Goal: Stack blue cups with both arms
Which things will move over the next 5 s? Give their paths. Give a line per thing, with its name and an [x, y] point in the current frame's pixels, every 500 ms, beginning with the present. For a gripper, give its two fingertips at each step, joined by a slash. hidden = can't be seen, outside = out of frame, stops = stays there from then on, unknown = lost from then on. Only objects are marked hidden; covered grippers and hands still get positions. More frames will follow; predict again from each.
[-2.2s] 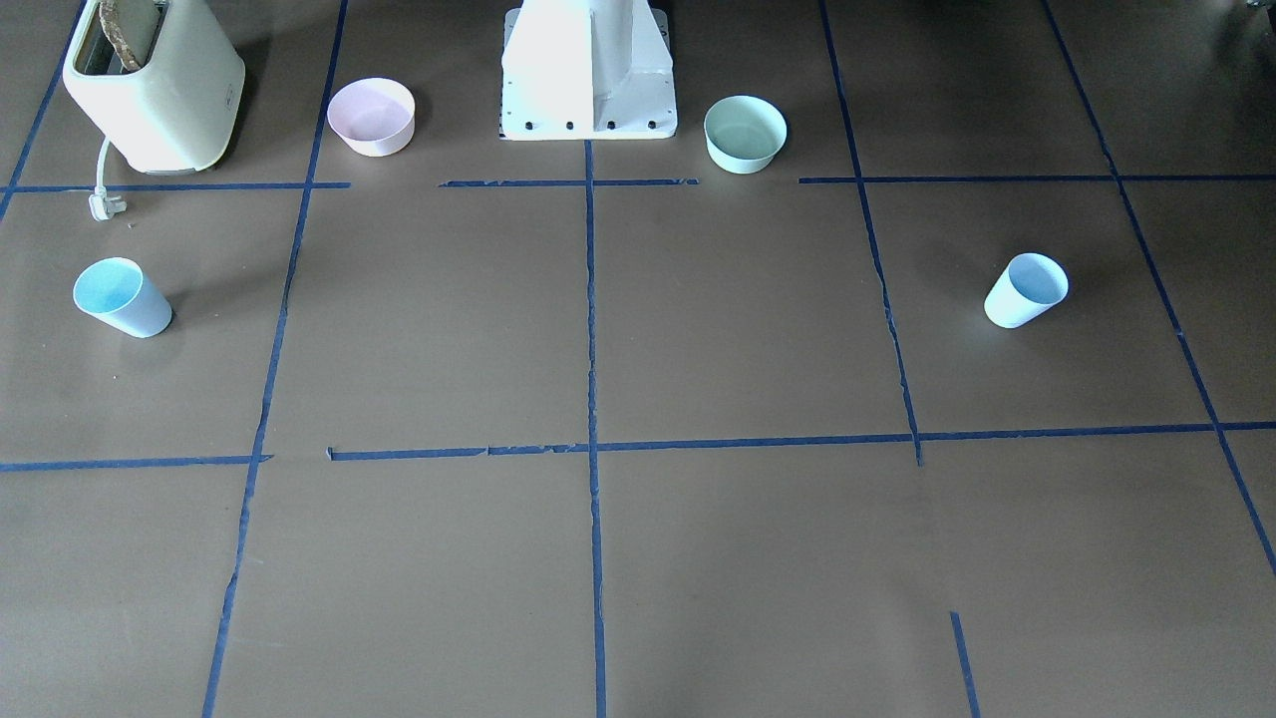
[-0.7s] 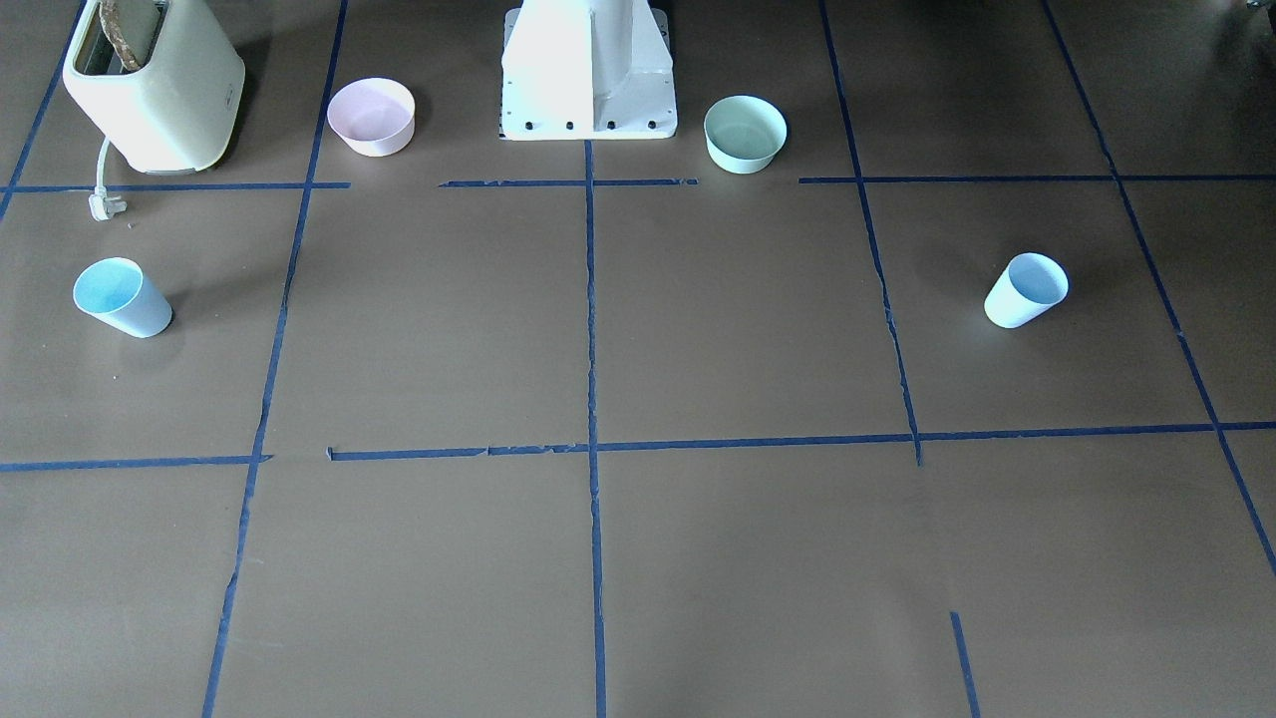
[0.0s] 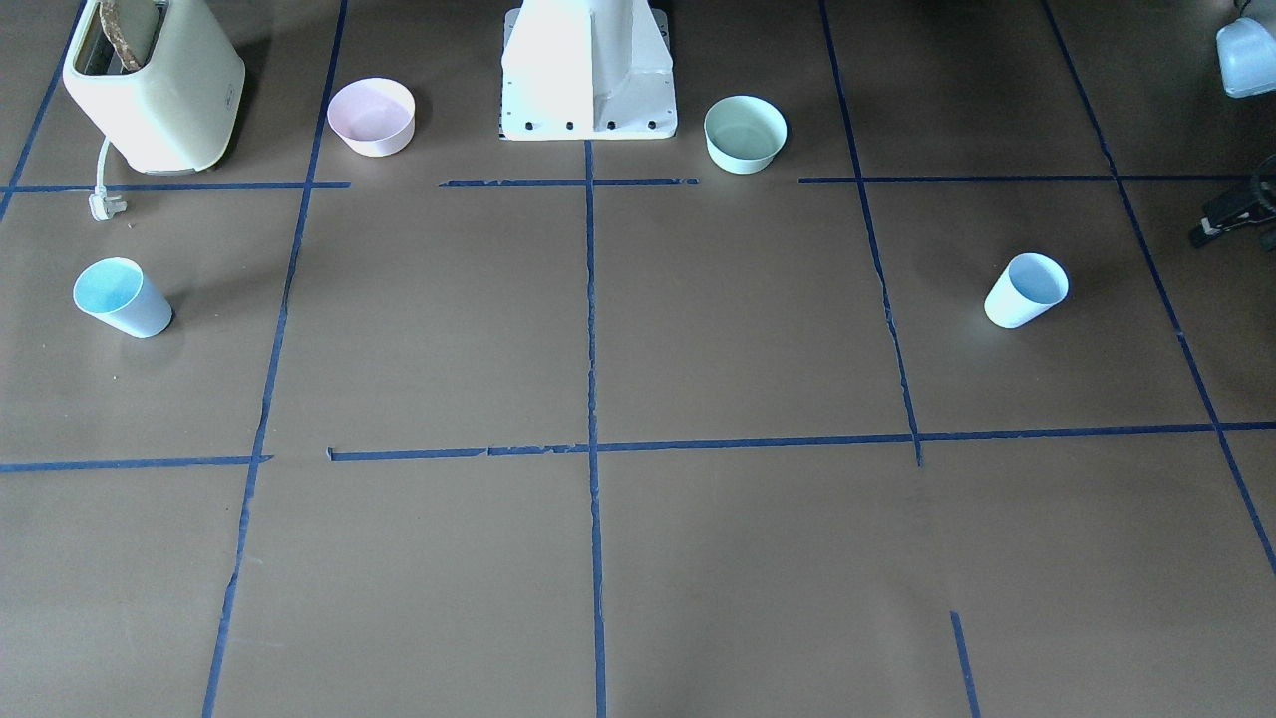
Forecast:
pale blue cup: [1025, 289] [1025, 289] [1025, 289] [1025, 289] [1014, 290] [905, 301] [697, 304] [604, 301] [591, 294] stops
robot's left gripper: [1256, 245]/[1191, 242] [1139, 257]/[1082, 257] [1107, 267]/[1051, 266] [1094, 287]/[1041, 287] [1055, 294]/[1027, 293] [928, 308]/[926, 307] [684, 307]/[682, 307] [623, 304]/[621, 304] [617, 296]/[615, 296] [626, 294]/[600, 293] [646, 281]/[572, 277]
robot's right gripper: outside outside outside outside outside outside outside outside outside outside [14, 324]/outside

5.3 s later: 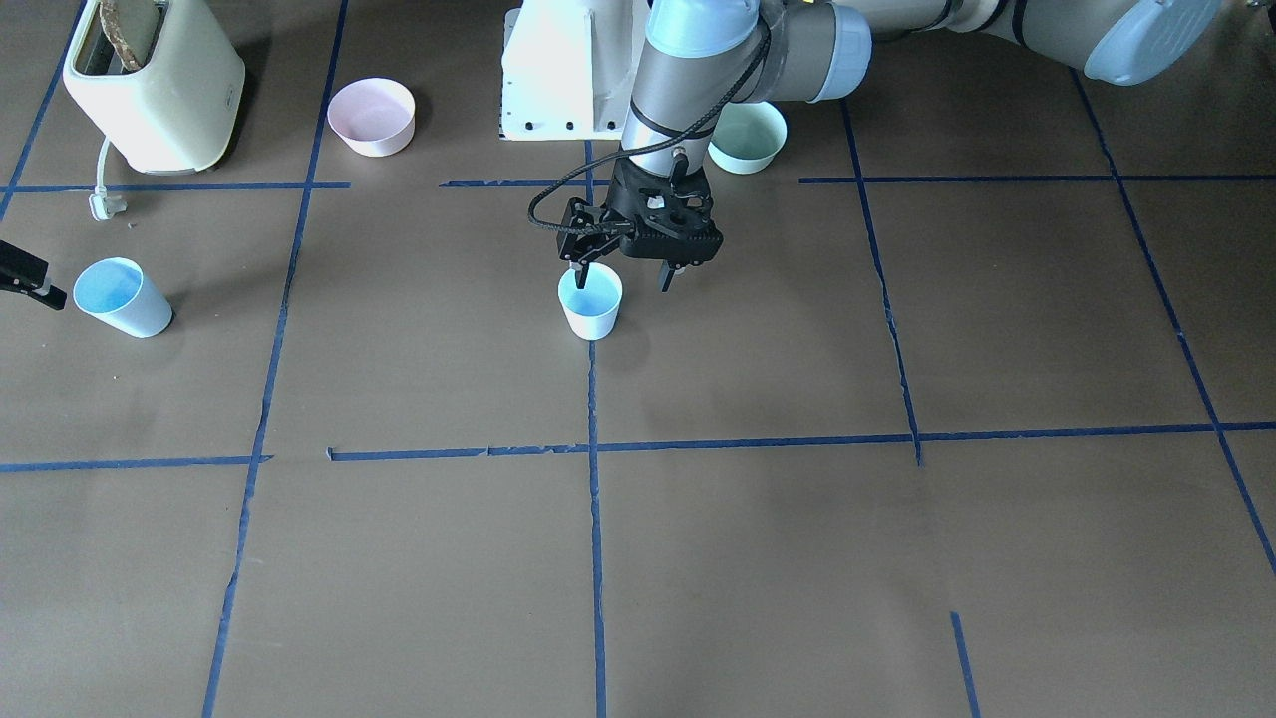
light blue cup: [122, 297] [122, 297] [120, 296] [118, 295] [126, 291] [230, 274] [362, 262] [532, 260] [579, 268] [584, 281] [590, 293]
robot's left gripper: [658, 287]/[583, 284] [672, 294]/[597, 292] [673, 295]/[598, 293] [671, 292]/[595, 289] [688, 294]/[609, 289] [841, 303]/[765, 293] [994, 293]/[925, 279] [1008, 288]/[939, 274] stops
robot's right gripper: [61, 304]/outside [95, 267]/[32, 281] [105, 274]/[42, 287] [111, 289]/[50, 300] [101, 295]/[92, 296] [158, 271]/[156, 271] [370, 271]/[368, 271] [532, 257]/[529, 257] [561, 261]/[558, 261] [563, 260]/[559, 260] [583, 259]/[532, 259]

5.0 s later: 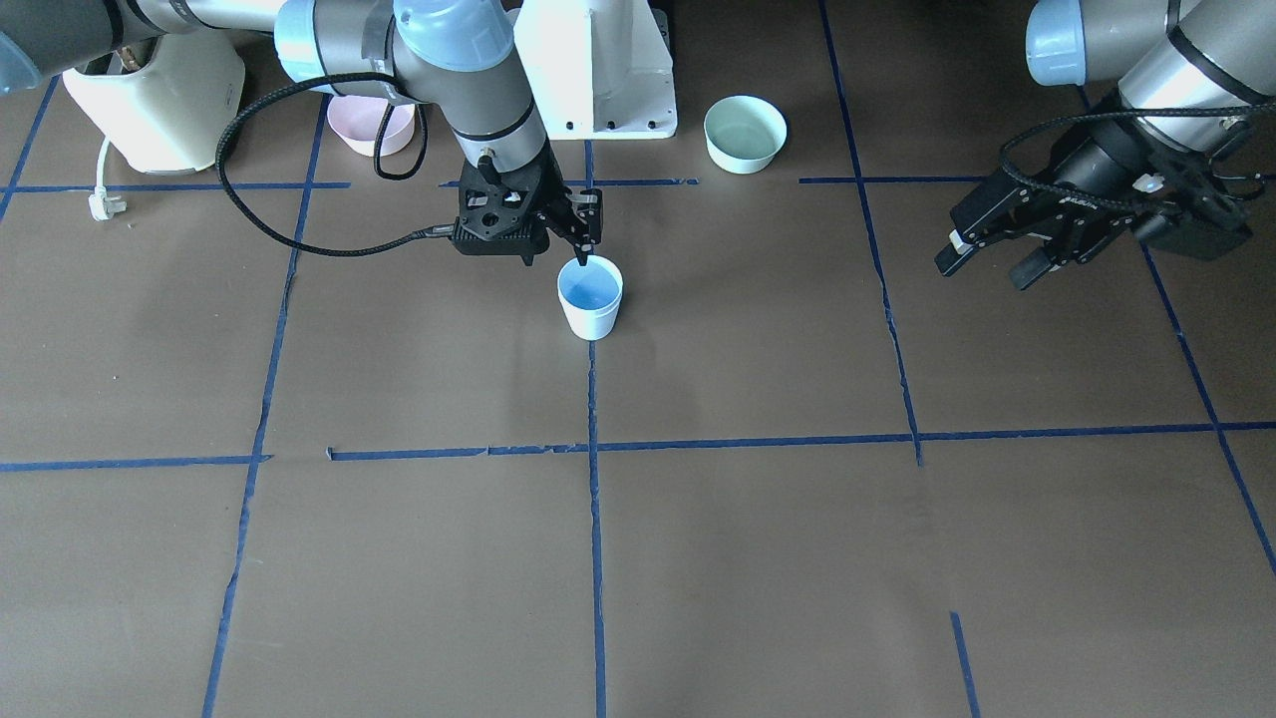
robot's left gripper: [1011, 284]/[943, 271] [1078, 304]/[1008, 293] outside/[1219, 320] outside outside outside outside outside outside stops
robot's right gripper: [582, 259]/[530, 259] [452, 283]/[374, 285] [186, 308]/[102, 316] outside outside outside outside outside outside stops

